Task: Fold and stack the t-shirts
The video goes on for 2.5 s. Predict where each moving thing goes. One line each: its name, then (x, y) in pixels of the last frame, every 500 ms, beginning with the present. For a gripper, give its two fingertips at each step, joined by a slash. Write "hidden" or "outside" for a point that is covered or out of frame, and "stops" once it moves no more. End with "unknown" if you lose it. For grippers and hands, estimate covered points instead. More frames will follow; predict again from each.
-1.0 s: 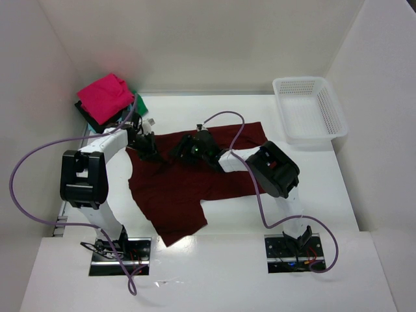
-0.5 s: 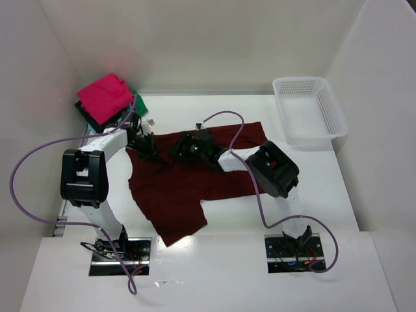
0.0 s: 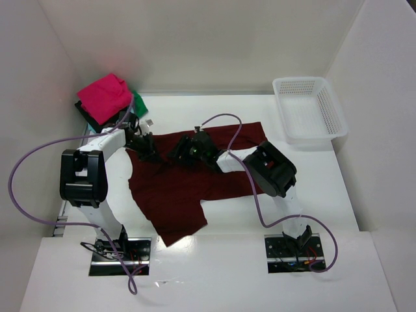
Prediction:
robot's left gripper: (162, 161)/(162, 161) (163, 161)/(163, 161) (163, 161)/(163, 161) (161, 164)/(161, 164) (153, 168)/(164, 164) (146, 180)/(157, 175)
robot's right gripper: (166, 155)/(175, 160) (164, 160)/(173, 165) (170, 161)/(170, 161) (175, 156)/(175, 156) (190, 167)/(190, 167) (192, 167)/(192, 167)

